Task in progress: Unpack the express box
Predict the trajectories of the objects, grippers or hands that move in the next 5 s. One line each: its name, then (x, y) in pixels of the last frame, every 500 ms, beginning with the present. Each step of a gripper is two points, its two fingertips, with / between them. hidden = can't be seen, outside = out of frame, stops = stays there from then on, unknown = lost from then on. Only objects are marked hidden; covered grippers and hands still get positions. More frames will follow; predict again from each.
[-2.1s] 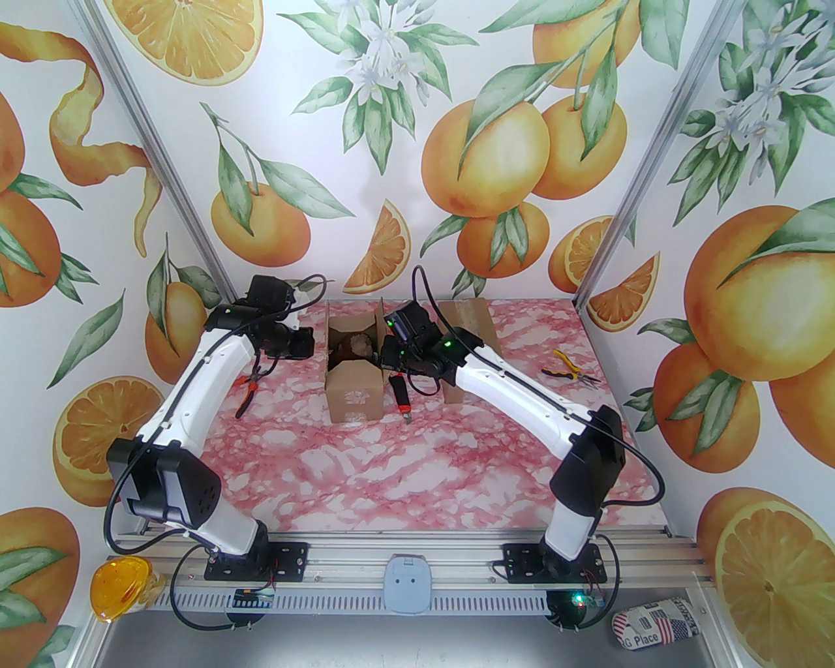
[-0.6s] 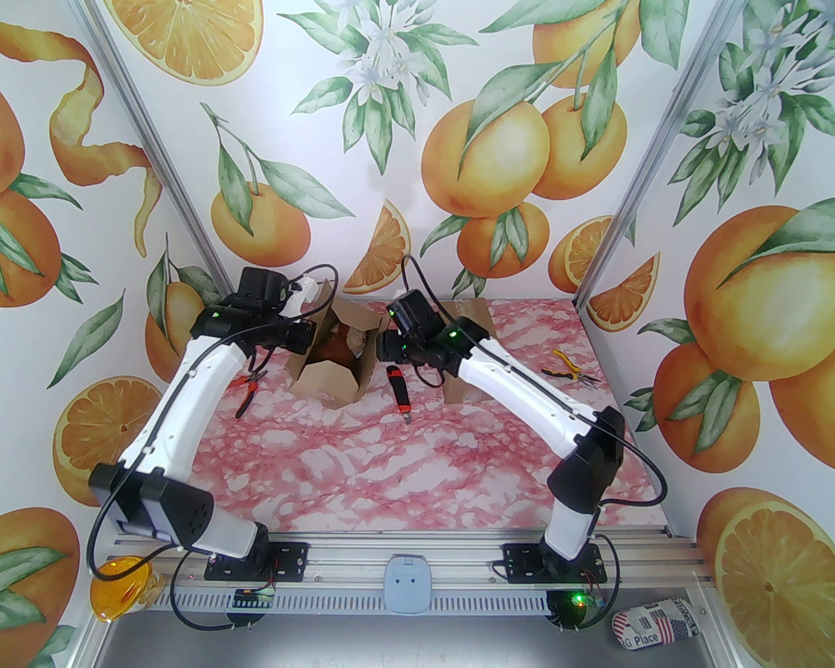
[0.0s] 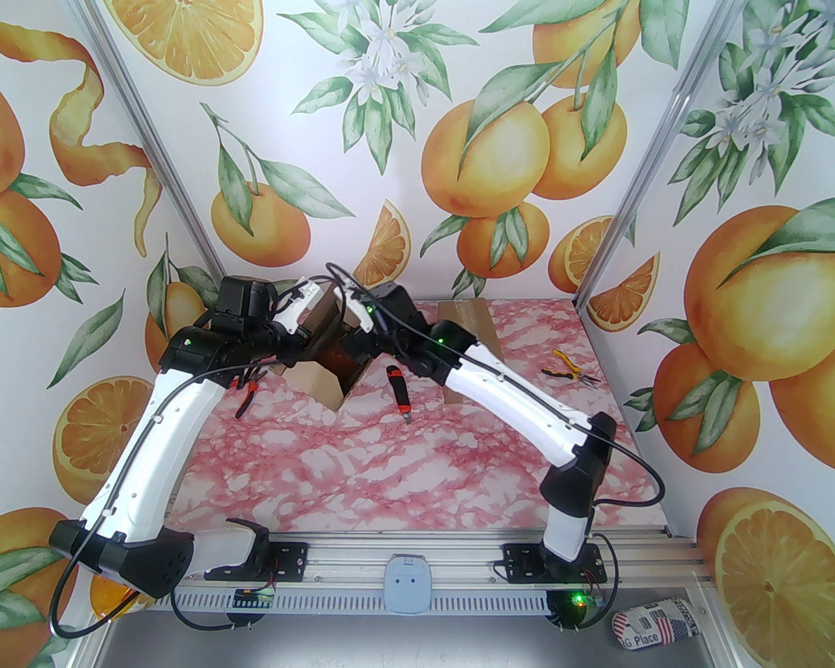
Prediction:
open cardboard box: (329, 350) (335, 356) (339, 361) (342, 366) (344, 365) (345, 363) (344, 357) (340, 351) (337, 343) (335, 334) (334, 336)
brown plush monkey: (338, 352) (342, 358) (345, 363) (349, 371) (352, 372) (360, 368) (360, 358) (353, 348) (349, 338) (345, 328) (343, 326)
left gripper: (304, 348)/(307, 344) (308, 351)/(311, 348) (311, 354)/(314, 350) (314, 357)/(316, 353) (317, 356)/(320, 352) (318, 355)/(321, 351) (317, 351)/(320, 347) (315, 346)/(317, 342) (312, 339)/(313, 335) stops
right gripper: (344, 350)/(372, 318) (352, 347)/(392, 312) (363, 349)/(403, 311) (363, 370)/(396, 321) (360, 372)/(391, 325) (370, 344)/(405, 309) (360, 346)/(389, 331) (332, 380)/(365, 357) (328, 395)/(362, 371) (324, 410)/(358, 386) (318, 350)/(351, 330)

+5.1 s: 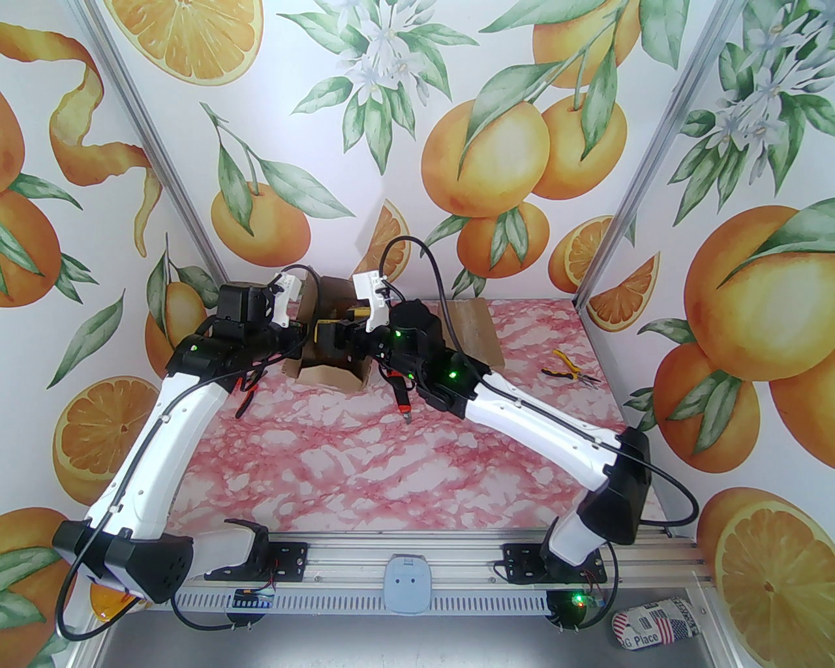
open cardboard box: (334, 337) (350, 334) (364, 334) (369, 336) (373, 339) (358, 339) (339, 338) (319, 337) (306, 335) (295, 333) (295, 333)
brown plush monkey: (343, 326) (355, 324) (369, 324) (371, 326) (373, 328) (373, 323) (372, 316) (372, 308) (359, 335) (343, 370) (343, 371)
left gripper: (305, 338)/(307, 334) (318, 342)/(320, 338) (329, 343)/(330, 339) (332, 344)/(334, 340) (336, 346)/(337, 342) (323, 341)/(324, 337) (307, 336)/(307, 332) (290, 330)/(291, 326) (283, 323)/(283, 317) (278, 316)/(278, 307) (301, 287)/(301, 279)
right gripper: (317, 334)/(350, 314) (326, 339)/(355, 321) (348, 338)/(370, 325) (356, 340)/(374, 329) (364, 343)/(378, 333) (366, 332)/(380, 324) (368, 319)/(381, 311) (369, 305)/(383, 298) (352, 328)/(369, 320) (330, 360)/(350, 352) (429, 289)/(444, 284)

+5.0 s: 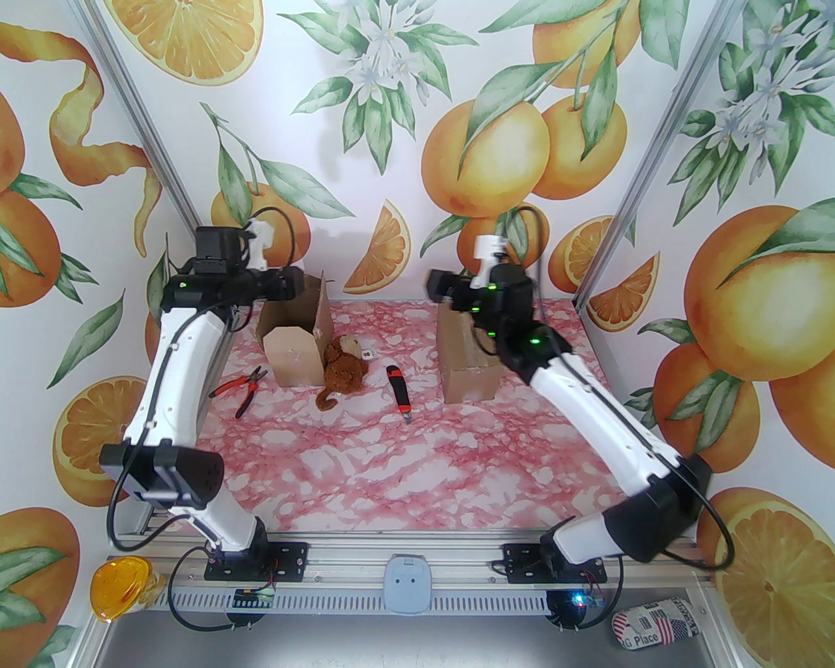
taped cardboard box: (470, 351) (470, 351) (471, 352) (474, 362) (478, 376) stops
red and black utility knife: (399, 393) (399, 393) (399, 393) (399, 393) (399, 393) (399, 393) (399, 393) (398, 393) (405, 375) (420, 348) (441, 331)
left gripper: (301, 287)/(301, 279) (434, 325)/(434, 318) (461, 343)/(461, 338) (463, 361)/(463, 356) (445, 383)/(441, 379) (428, 390)/(403, 391) (419, 398)/(384, 400) (408, 398)/(387, 400) (410, 382)/(399, 379) (422, 360)/(414, 352) (441, 349)/(434, 339)
right gripper: (429, 288)/(445, 283) (475, 325)/(479, 316) (477, 337)/(481, 328) (480, 356)/(484, 348) (487, 367)/(491, 358) (487, 362)/(491, 353) (488, 357)/(492, 348) (487, 356)/(491, 347) (478, 352)/(483, 341) (464, 343)/(471, 331) (458, 327)/(471, 318)

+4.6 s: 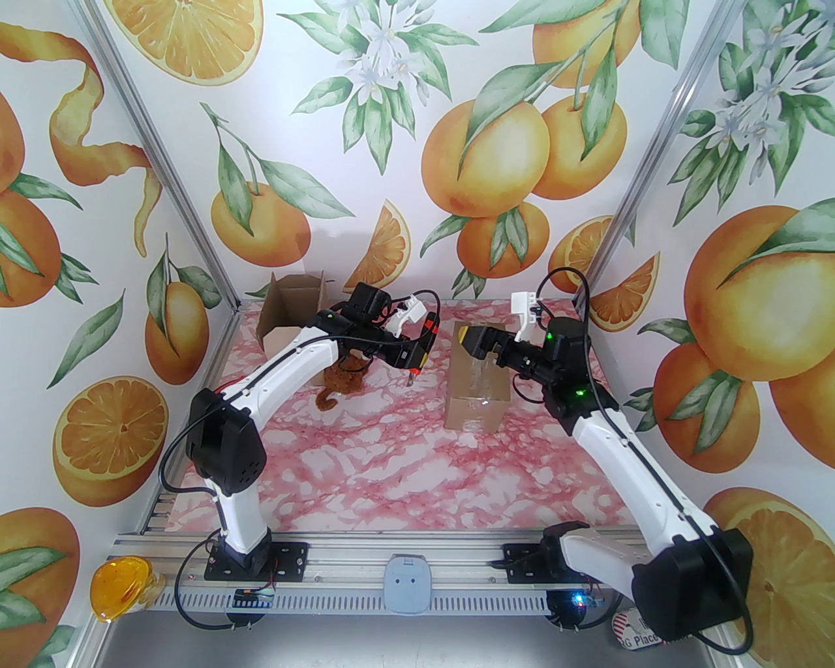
red and black utility knife: (424, 346) (445, 327) (459, 325) (467, 327) (469, 327) (470, 326) (472, 326) (476, 323) (479, 324) (479, 337) (481, 350)
left gripper: (425, 360)/(417, 351) (445, 346)/(438, 335) (459, 341)/(453, 331) (467, 344)/(461, 334) (465, 348)/(454, 330) (463, 351)/(446, 325) (476, 352)/(458, 328) (486, 346)/(469, 329) (481, 339)/(470, 327) (479, 347)/(470, 337) (481, 359)/(467, 338)
right gripper: (461, 339)/(468, 329) (458, 324)/(472, 316) (463, 313)/(476, 304) (467, 314)/(480, 307) (467, 313)/(480, 306) (467, 312)/(480, 306) (469, 312)/(482, 305) (474, 312)/(486, 305) (473, 324)/(494, 315) (470, 335)/(497, 325) (474, 339)/(495, 330)

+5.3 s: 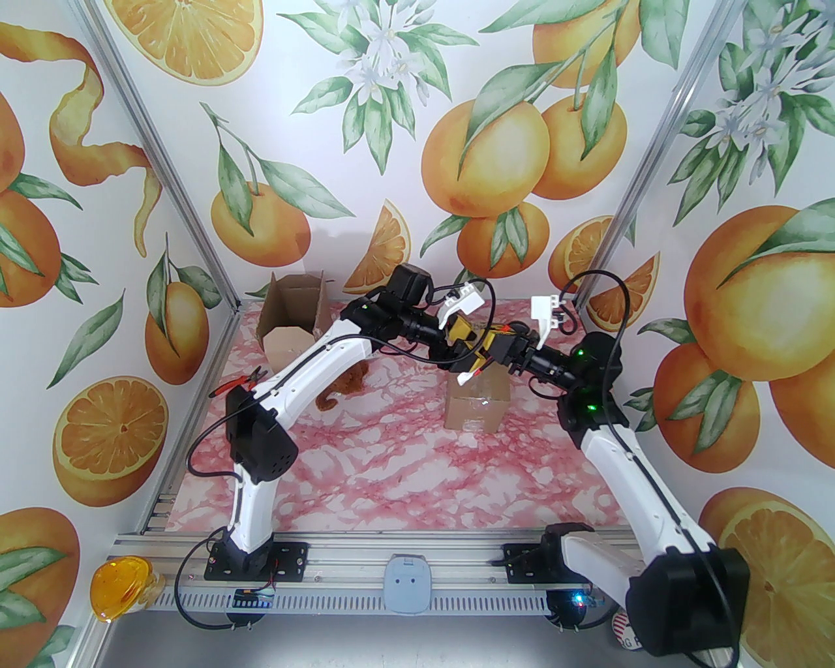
taped cardboard box: (478, 376) (478, 376) (478, 376) (477, 377) (468, 386) (454, 398) (446, 406) stops
red and black utility knife: (485, 352) (539, 350) (547, 359) (523, 365) (509, 363) (498, 360) (485, 355) (458, 340) (435, 329) (434, 334) (434, 338)
left gripper: (481, 361)/(462, 321) (456, 349)/(437, 326) (465, 367)/(459, 359) (469, 380)/(466, 375) (452, 381)/(449, 376) (422, 374)/(420, 369) (406, 368)/(404, 363) (414, 360)/(411, 355) stops
right gripper: (483, 342)/(493, 334) (536, 341)/(546, 335) (540, 348)/(551, 345) (515, 353)/(527, 352) (502, 351)/(513, 350) (491, 348)/(503, 346) (479, 342)/(490, 339) (453, 327)/(464, 324) (431, 317)/(443, 313) (429, 323)/(441, 319) (428, 326)/(440, 322)

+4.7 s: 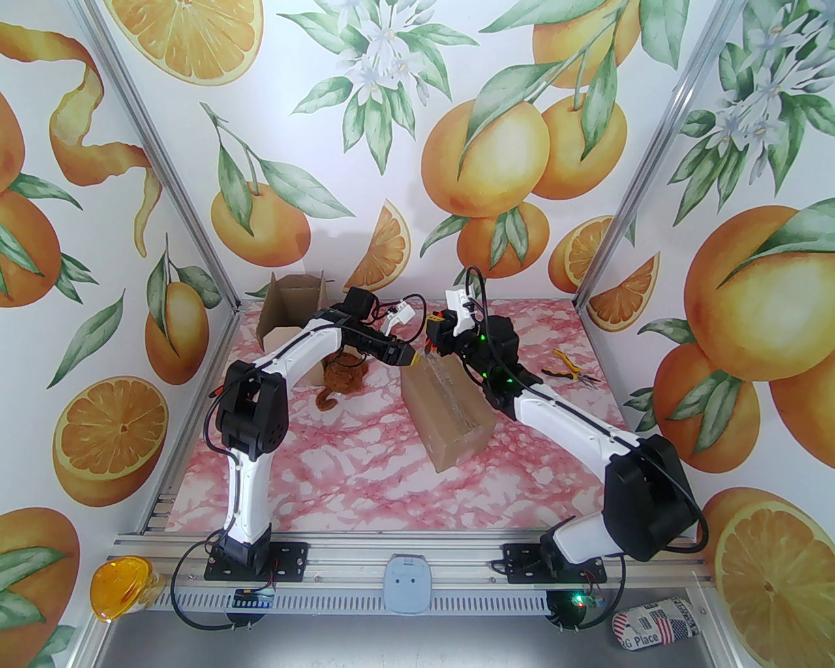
red and black utility knife: (433, 337) (434, 339) (434, 341) (435, 346) (436, 347) (436, 347) (437, 349) (438, 351) (441, 354) (446, 357) (451, 359)
right gripper: (428, 325)/(440, 321) (428, 327)/(440, 323) (428, 330)/(440, 326) (428, 335)/(440, 331) (428, 336)/(440, 332) (428, 335)/(440, 331) (429, 337)/(441, 334) (430, 340)/(442, 336) (433, 342)/(445, 339) (437, 346)/(449, 342) (442, 347)/(454, 343)

